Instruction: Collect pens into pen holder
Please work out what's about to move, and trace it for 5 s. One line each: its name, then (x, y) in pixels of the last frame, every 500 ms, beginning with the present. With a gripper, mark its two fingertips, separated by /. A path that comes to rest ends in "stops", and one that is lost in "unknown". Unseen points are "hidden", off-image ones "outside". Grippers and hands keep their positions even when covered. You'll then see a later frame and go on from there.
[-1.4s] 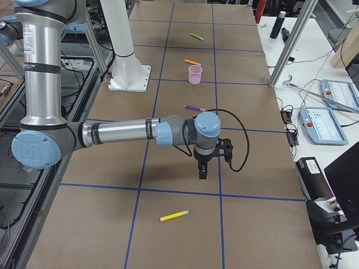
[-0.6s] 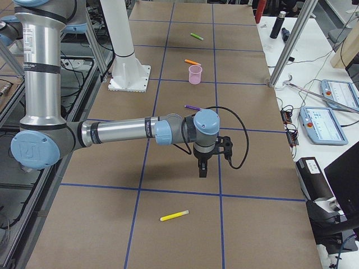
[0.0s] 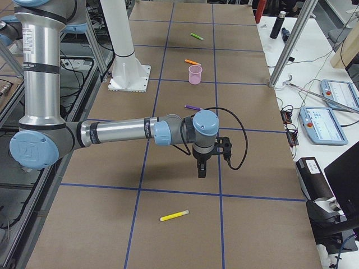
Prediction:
robot's left gripper: outside outside/(197, 1) (198, 0)/(197, 4) (199, 7)/(197, 10) (201, 12)/(199, 15) stops
robot's right gripper: (200, 156)/(201, 175) (199, 158)/(200, 176) (196, 156)/(199, 174) (195, 166)/(198, 184) (192, 179)/(195, 197) (186, 193)/(189, 210) (181, 200)/(183, 217) (181, 203)/(182, 218) (180, 205)/(181, 217) (179, 207)/(180, 217) (178, 209)/(179, 217)

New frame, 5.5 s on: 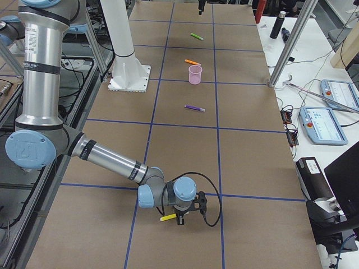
yellow pen: (174, 216) (174, 215) (174, 215) (176, 212) (185, 200) (195, 187) (208, 161) (210, 135) (210, 109) (209, 83) (208, 69)
robot's left gripper: (202, 13)/(200, 16) (202, 13)/(200, 16) (202, 13)/(199, 16) (202, 13)/(199, 16) (202, 12)/(199, 16) (203, 16)/(200, 20) (202, 29)/(199, 33) (198, 39)/(195, 44) (198, 43)/(195, 48) (198, 45)/(195, 51) (197, 46)/(195, 51)
robot's right gripper: (178, 210)/(179, 218) (178, 210)/(179, 218) (179, 211)/(179, 218) (179, 213)/(179, 216) (182, 205)/(182, 209) (196, 187)/(196, 190) (212, 161)/(212, 164) (218, 128)/(217, 130) (219, 99)/(218, 101) (215, 79)/(214, 81) (213, 66)/(212, 68)

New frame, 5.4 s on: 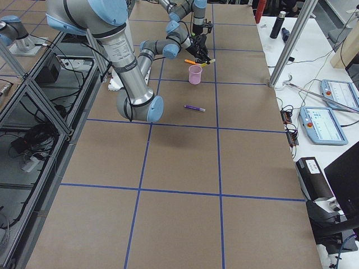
yellow pen: (206, 63) (203, 63) (200, 64) (198, 68) (197, 71) (195, 75) (195, 75) hidden hidden hidden hidden
robot's left gripper: (197, 46)/(195, 51) (197, 46)/(195, 51) (197, 46)/(195, 51) (196, 47)/(194, 52) (194, 50)/(192, 56) (196, 53)/(193, 59) (198, 57)/(194, 62) (198, 61)/(195, 65) (196, 62)/(193, 65) stops
robot's right gripper: (210, 62)/(209, 64) (206, 62)/(206, 64) (203, 62)/(203, 64) (203, 60)/(202, 64) (203, 57)/(202, 64) (204, 65)/(203, 71) (206, 73)/(205, 79) (208, 78)/(207, 84) stops

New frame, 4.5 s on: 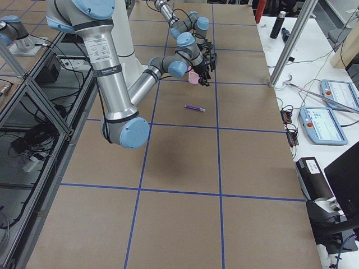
robot's left gripper: (196, 63)/(194, 65) (195, 63)/(194, 65) (195, 63)/(194, 65) (195, 64)/(194, 65) (197, 56)/(196, 57) (201, 50)/(199, 50) (202, 52)/(201, 53) (201, 56)/(200, 57) (198, 59)/(196, 61) (199, 61)/(198, 62) (201, 62)/(199, 65)
robot's right gripper: (209, 79)/(208, 86) (209, 80)/(208, 86) (210, 79)/(208, 86) (210, 79)/(209, 86) (211, 81)/(210, 88) (211, 84)/(210, 91) (211, 86)/(210, 93) (212, 88)/(210, 95) (212, 87)/(209, 97) stops

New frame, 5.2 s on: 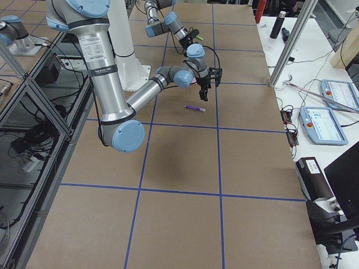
purple pen: (195, 108) (195, 108) (195, 108) (195, 108) (195, 108) (195, 107) (196, 106) (197, 102) (200, 89) (200, 79) (199, 70)
robot's left gripper: (202, 59)/(197, 65) (201, 47)/(195, 53) (202, 38)/(198, 42) (202, 35)/(198, 39) (202, 36)/(198, 39) (201, 36)/(198, 40) (201, 36)/(198, 40) (201, 36)/(198, 40) (199, 36)/(196, 39) (198, 36)/(195, 40) (199, 39)/(195, 42)
robot's right gripper: (210, 89)/(207, 101) (204, 94)/(201, 106) (196, 102)/(193, 113) (199, 104)/(196, 113) (199, 104)/(196, 112) (196, 106)/(194, 112) (196, 108)/(196, 111) (199, 103)/(198, 105) (202, 87)/(202, 89) (209, 69)/(208, 71) (205, 62)/(205, 64)

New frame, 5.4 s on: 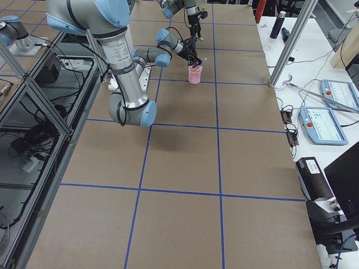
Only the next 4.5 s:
purple pen: (199, 63) (199, 63) (197, 67) (195, 72) stops
robot's left gripper: (200, 39)/(196, 43) (199, 39)/(195, 43) (200, 37)/(196, 41) (203, 29)/(197, 35) (204, 29)/(198, 34) (204, 34)/(198, 38) (202, 36)/(198, 39) stops
robot's right gripper: (201, 62)/(200, 64) (200, 63)/(200, 65) (200, 56)/(200, 64) (200, 59)/(200, 71) (208, 79)/(205, 92) (212, 99)/(208, 113) (211, 107)/(208, 122) stops

